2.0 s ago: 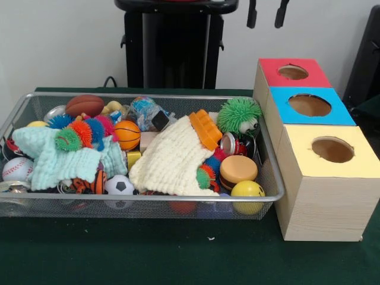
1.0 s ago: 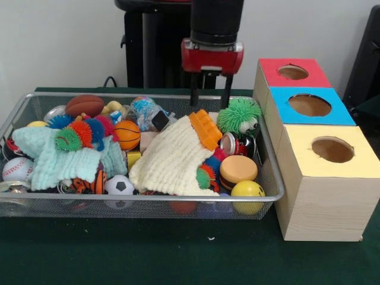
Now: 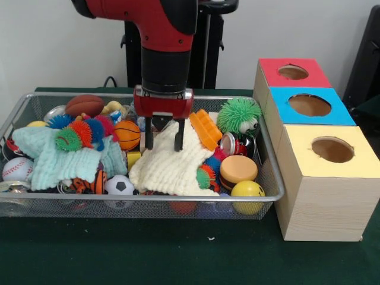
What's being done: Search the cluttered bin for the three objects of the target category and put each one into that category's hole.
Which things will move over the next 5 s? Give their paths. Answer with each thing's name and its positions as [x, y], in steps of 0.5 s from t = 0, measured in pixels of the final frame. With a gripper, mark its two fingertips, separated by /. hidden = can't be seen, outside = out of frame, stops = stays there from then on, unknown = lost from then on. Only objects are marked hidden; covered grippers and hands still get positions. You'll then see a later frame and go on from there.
cream knitted cloth: [172, 159] [172, 162] [174, 163] [172, 162] [167, 155] [153, 142] [149, 117] [156, 98] [173, 90] [194, 82] [215, 85]
crumpled multicolored wrapper: hidden [154, 180] [152, 178] [151, 178] [148, 176] hidden [149, 155] [157, 159] stops
orange plastic compartment tray: [205, 129] [207, 129] [208, 131] [207, 131] [204, 130] [204, 131] [209, 138] stops
red-orange ball: [183, 200] [183, 201] [176, 201] [175, 201] [172, 200] [153, 198] stops
gripper: [171, 150]/[150, 149] [179, 168]/[158, 168] [172, 174]/[172, 174] [169, 171]/[169, 171] [151, 149]/[151, 149] [138, 116]/[138, 116] [137, 87]/[137, 87] [151, 65]/[151, 65] [170, 59]/[170, 59] [194, 53]/[194, 53] [215, 59]/[215, 59]

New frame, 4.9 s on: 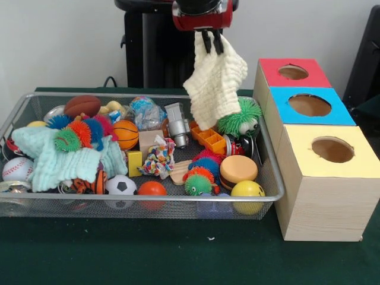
cream knitted cloth: [215, 82] [215, 99] [206, 114] [201, 120] stops
gripper: [214, 55]/[214, 55] [212, 79]/[212, 79] [224, 82]/[204, 84] [221, 84]/[200, 86] [208, 93]/[187, 95] [191, 102]/[168, 104] [177, 119]/[153, 120] [169, 140]/[146, 141] [160, 145]/[138, 145] [155, 150]/[132, 149] [144, 155]/[121, 155]

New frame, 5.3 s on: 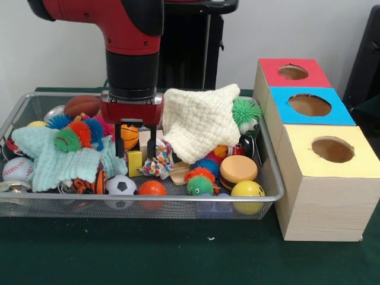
gripper: [144, 158]/[121, 158] [160, 158]/[137, 158] [179, 154]/[157, 155] [193, 154]/[172, 155] [190, 156]/[170, 157] [189, 158]/[169, 159] [184, 156]/[164, 157] [179, 149]/[157, 150] [177, 150]/[155, 150] [175, 154]/[154, 154] [171, 155]/[151, 155]

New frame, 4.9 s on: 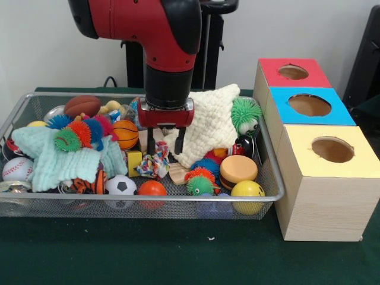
crumpled multicolored wrapper: [154, 161] [153, 162] [151, 163] [143, 165] [139, 155] [150, 136] [170, 116] [185, 114] [195, 101] [211, 83] [239, 66]
gripper: [172, 154]/[152, 155] [162, 157]/[141, 157] [154, 160]/[143, 161] [138, 163]/[138, 163] [135, 152]/[135, 152] [143, 122]/[143, 122] [167, 107]/[167, 107] [183, 106]/[183, 106] [193, 91]/[193, 91] [207, 72]/[207, 72] [239, 52]/[239, 52]

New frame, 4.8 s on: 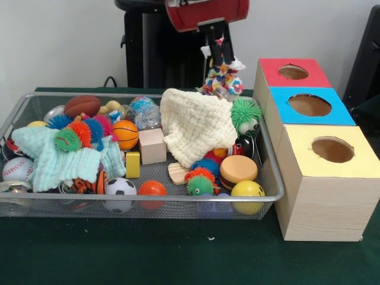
crumpled multicolored wrapper: [222, 73] [256, 59] [271, 49] [278, 48] [285, 67] [308, 89] [329, 93] [333, 95] [325, 109] [311, 124] [314, 127]
gripper: [220, 64]/[220, 64] [253, 46]/[253, 46] [268, 31]/[268, 31] [275, 25]/[275, 25] [279, 41]/[279, 41] [301, 64]/[301, 64] [332, 72]/[332, 72] [335, 72]/[335, 72] [330, 84]/[330, 84] [313, 104]/[313, 104] [311, 111]/[311, 111]

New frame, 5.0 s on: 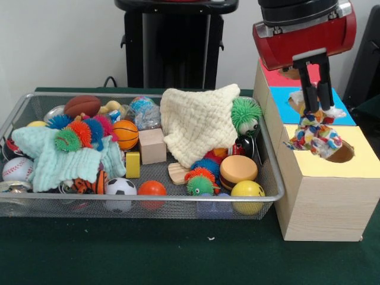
crumpled multicolored wrapper: [315, 127] [334, 123] [324, 120] [312, 121] [313, 119] [320, 117] [333, 115] [334, 122] [334, 129] [332, 134] [333, 136]
gripper: [315, 110]/[315, 110] [334, 105]/[334, 105] [326, 105]/[326, 105] [312, 107]/[312, 107] [315, 105]/[315, 105] [320, 104]/[320, 104] [337, 105]/[337, 105] [342, 109]/[342, 109] [334, 122]/[334, 122] [330, 128]/[330, 128] [331, 128]/[331, 128]

